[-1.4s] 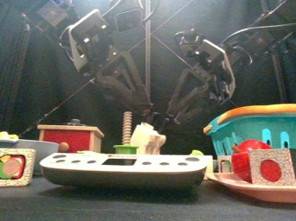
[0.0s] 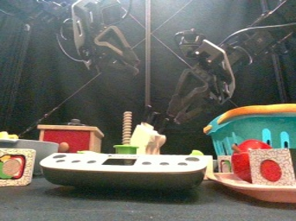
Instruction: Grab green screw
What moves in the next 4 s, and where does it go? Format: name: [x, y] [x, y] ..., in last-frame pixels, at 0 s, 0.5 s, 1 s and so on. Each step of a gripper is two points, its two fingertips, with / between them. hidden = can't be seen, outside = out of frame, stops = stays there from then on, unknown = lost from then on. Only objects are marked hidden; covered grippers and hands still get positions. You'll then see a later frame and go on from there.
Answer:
left gripper: [138, 64]/[136, 73] [142, 70]/[140, 76] [130, 74]/[126, 78] [122, 62]/[118, 66] [103, 49]/[101, 53] [85, 67]/[83, 71] [77, 69]/[75, 73] [73, 72]/[71, 75] [72, 74]/[71, 77]
right gripper: [169, 115]/[177, 122] [169, 115]/[177, 122] [169, 115]/[177, 122] [169, 115]/[177, 122] [148, 106]/[158, 115] [121, 90]/[133, 103] [115, 99]/[129, 112] [116, 112]/[131, 124] [122, 124]/[132, 131]

